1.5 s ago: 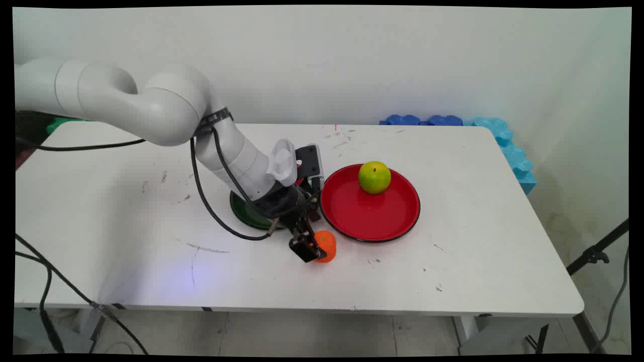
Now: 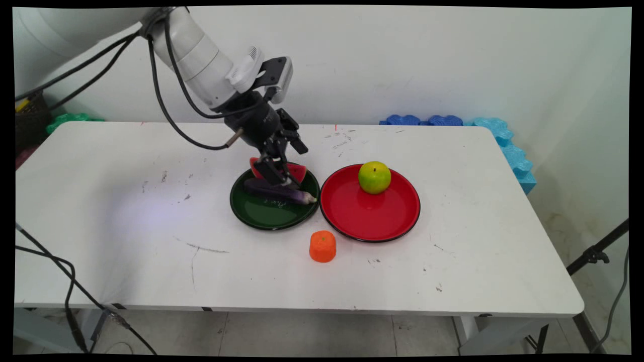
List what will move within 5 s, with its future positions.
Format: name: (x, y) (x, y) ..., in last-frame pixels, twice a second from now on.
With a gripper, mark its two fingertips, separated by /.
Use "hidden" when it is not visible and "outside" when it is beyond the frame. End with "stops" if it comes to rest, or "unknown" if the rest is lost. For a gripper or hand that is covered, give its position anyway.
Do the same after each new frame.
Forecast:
purple eggplant: (280, 191) (280, 191) (280, 191) (280, 191) (279, 193) (278, 195) (278, 197) (281, 194) (283, 191) (292, 209) (303, 237)
black robot gripper: (287, 183)/(304, 151) (283, 191)/(301, 160) (279, 199)/(298, 169) (276, 206)/(296, 177) (276, 206)/(291, 182) (276, 207)/(286, 188) (277, 206)/(283, 191) (283, 201)/(289, 187) (289, 196)/(296, 182) (299, 213)/(304, 199) (312, 241)/(316, 226)

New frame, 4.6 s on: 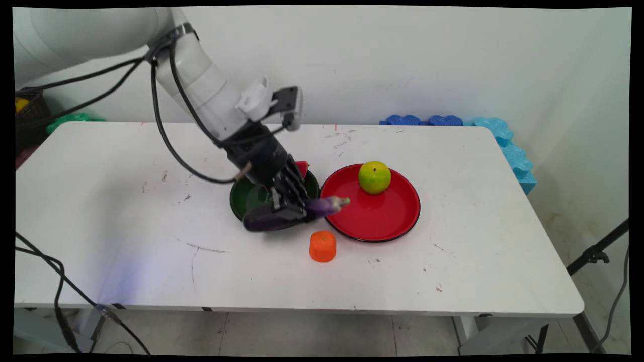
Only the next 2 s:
purple eggplant: (294, 214) (305, 242) (315, 260) (321, 268) (326, 274)
black robot gripper: (301, 218)/(306, 204) (315, 247)/(318, 231) (324, 265)/(326, 250) (329, 273)/(329, 258) (330, 280)/(330, 264)

